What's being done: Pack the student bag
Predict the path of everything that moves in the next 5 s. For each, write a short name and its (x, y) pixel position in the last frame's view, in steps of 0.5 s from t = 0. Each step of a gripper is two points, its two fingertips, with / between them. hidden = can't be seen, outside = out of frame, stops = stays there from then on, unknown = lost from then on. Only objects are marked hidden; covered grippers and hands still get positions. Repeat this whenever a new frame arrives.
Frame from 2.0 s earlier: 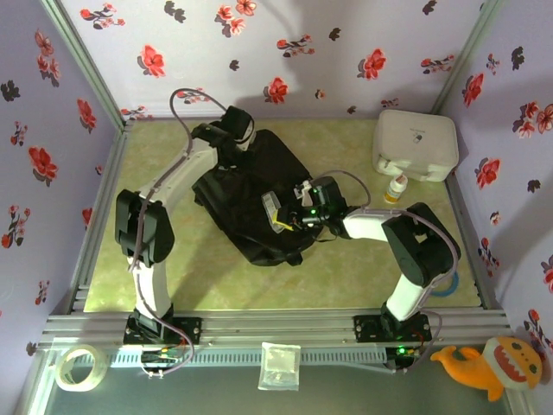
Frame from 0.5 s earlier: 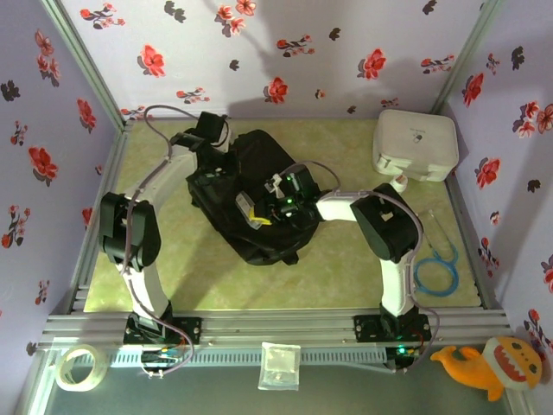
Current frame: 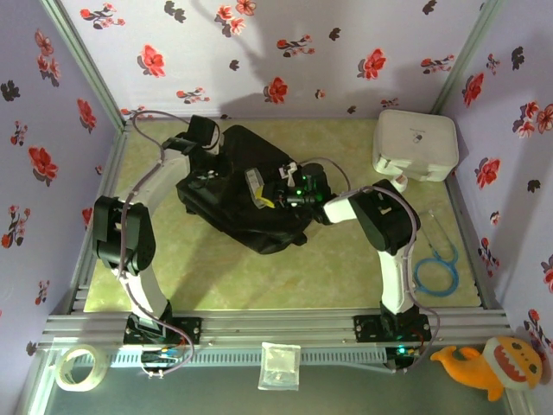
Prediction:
small gray rectangular box: (257, 188) (264, 194) (261, 199) (258, 207) (249, 201) (254, 196) (254, 196) (251, 192) (248, 189) (252, 192) hidden
robot's left gripper: (224, 171)/(228, 170) (223, 179)/(236, 181) (227, 185)/(227, 185) (230, 180)/(230, 180) (236, 183)/(236, 183) (233, 181)/(233, 181) (232, 181)/(232, 181) (232, 181)/(232, 181) (234, 182)/(234, 182) (224, 182)/(234, 178) (182, 214)/(196, 202)
robot's right gripper: (258, 195)/(259, 197) (265, 201)/(267, 203) (262, 208)/(264, 210) (260, 218)/(262, 219) (251, 208)/(253, 210) (254, 197)/(265, 205) (269, 216)/(276, 218) (254, 208)/(258, 209) (243, 190)/(246, 191) (252, 190)/(259, 190) (236, 217)/(246, 207)

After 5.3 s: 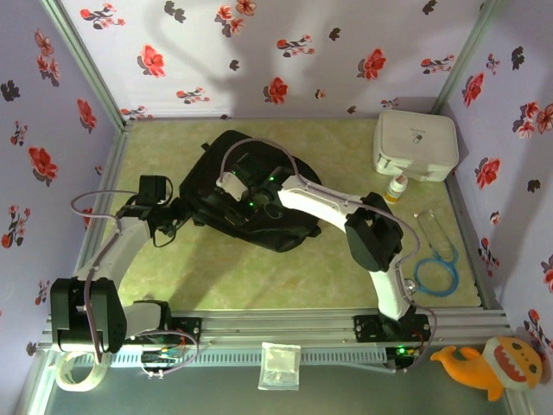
black backpack: (251, 190) (251, 190) (251, 190) (253, 190) (257, 186) (262, 180) (264, 170) stops
robot's left gripper: (181, 222)/(195, 208) (182, 219)/(196, 205) (193, 216)/(206, 203) (231, 212)/(239, 204) (235, 207)/(235, 207) (235, 205)/(235, 205) (227, 171)/(239, 166) (138, 189)/(168, 174) (127, 220)/(157, 208) (150, 203)/(181, 200) (147, 189)/(178, 186)
robot's right gripper: (232, 216)/(240, 205) (238, 208)/(239, 207) (242, 200)/(242, 200) (246, 195)/(246, 195) (260, 173)/(260, 173) (288, 146)/(288, 146) (306, 147)/(330, 152) (373, 174)/(404, 183) (387, 203)/(418, 213) (373, 193)/(403, 198) (373, 188)/(403, 194)

